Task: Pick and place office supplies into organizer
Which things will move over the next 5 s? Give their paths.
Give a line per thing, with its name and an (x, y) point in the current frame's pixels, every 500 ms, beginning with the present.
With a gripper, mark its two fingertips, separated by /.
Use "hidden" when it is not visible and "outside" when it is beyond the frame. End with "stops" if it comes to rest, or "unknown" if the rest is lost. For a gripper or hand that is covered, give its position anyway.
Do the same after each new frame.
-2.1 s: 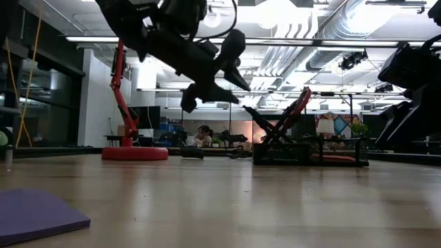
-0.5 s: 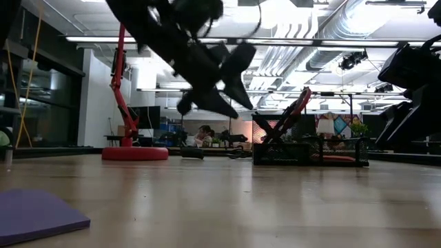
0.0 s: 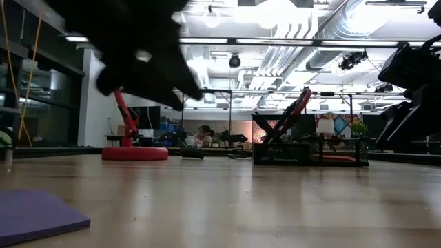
purple sticky note pad: (24, 216) (24, 216) (24, 216) (24, 216) (24, 216) (24, 216) (28, 215) (29, 215) (29, 216) (14, 220) (69, 179)
robot's left gripper: (192, 96)/(207, 87) (103, 50)/outside outside outside (73, 69)/outside (86, 128)/outside (82, 169)/outside (69, 193)/outside (60, 204)/outside (22, 218)/outside (116, 183)/(63, 196)

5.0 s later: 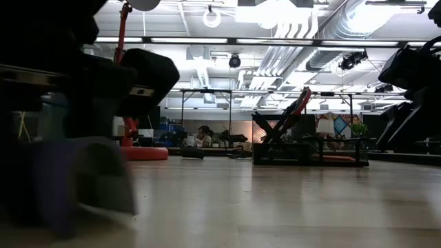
purple sticky note pad: (69, 179) (145, 163) (214, 123) (245, 112) (256, 104) (257, 95) (264, 93) (268, 95) (265, 101) (263, 104) (264, 104)
robot's left gripper: (116, 183)/(63, 196) (174, 162)/(143, 177) (237, 113)/(223, 125) (267, 103)/(266, 111) (273, 95)/(273, 102) (271, 91)/(272, 99) (275, 83)/(279, 89) (280, 84)/(285, 88) (271, 97)/(276, 102) (272, 98)/(277, 102) (275, 96)/(280, 99)
robot's right gripper: (389, 146)/(377, 149) (389, 146)/(377, 149) (389, 146)/(377, 149) (389, 146)/(377, 149) (374, 145)/(360, 139) (346, 107)/(343, 113) (326, 54)/(325, 72) (302, 56)/(303, 72) (283, 57)/(286, 72) (287, 76)/(291, 89) (280, 85)/(285, 96)

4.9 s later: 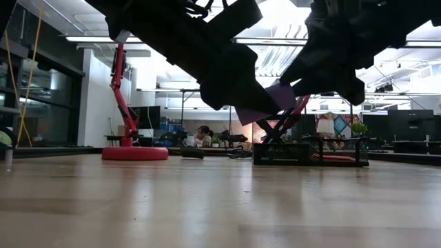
purple sticky note pad: (265, 103) (262, 110) (274, 130) (298, 111) (325, 97) (350, 104) (341, 106) (337, 117) (335, 133) (333, 148) (332, 158)
robot's left gripper: (275, 96)/(280, 99) (277, 93)/(282, 97) (273, 98)/(278, 103) (229, 87)/(230, 89) (212, 42)/(199, 28) outside outside outside outside outside outside
robot's right gripper: (281, 84)/(286, 95) (279, 98)/(285, 108) (286, 117)/(286, 117) (301, 125)/(301, 125) (337, 79)/(337, 79) (361, 93)/(361, 93) (352, 97)/(352, 97) (344, 104)/(344, 104) (341, 132)/(341, 132) (337, 134)/(342, 139) (334, 128)/(347, 142)

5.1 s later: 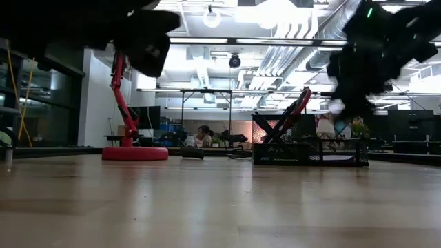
robot's left gripper: (178, 5)/outside (170, 54)/(163, 44) (143, 83)/(138, 77) (129, 68)/(123, 61) (115, 61)/(108, 54) stops
robot's right gripper: (331, 116)/(337, 132) (357, 7)/(325, 34) (392, 35)/(351, 57) (396, 37)/(356, 59) (404, 31)/(364, 51) (394, 28)/(361, 56) stops

